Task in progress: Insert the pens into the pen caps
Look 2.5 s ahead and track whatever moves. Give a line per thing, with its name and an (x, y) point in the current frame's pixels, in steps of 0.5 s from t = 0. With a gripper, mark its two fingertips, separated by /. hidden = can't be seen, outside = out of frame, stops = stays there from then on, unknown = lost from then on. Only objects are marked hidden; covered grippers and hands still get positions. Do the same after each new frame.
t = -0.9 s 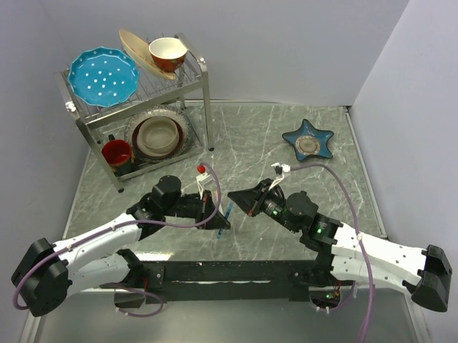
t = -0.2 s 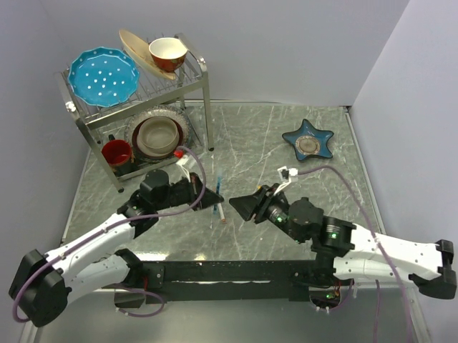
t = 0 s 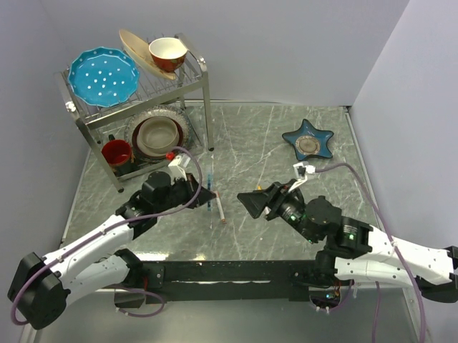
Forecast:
blue pen: (209, 192) (202, 204) (195, 215) stops
robot's left gripper: (214, 194)/(214, 194) (198, 213)/(199, 212) (191, 213)/(203, 209) (189, 180)/(204, 187) (191, 181)/(205, 192) (190, 180)/(204, 191)
robot's right gripper: (239, 194)/(252, 191) (247, 199)/(264, 196) (252, 201)/(270, 198) (257, 196)/(277, 194) (261, 192)/(280, 192) (262, 192)/(281, 192)

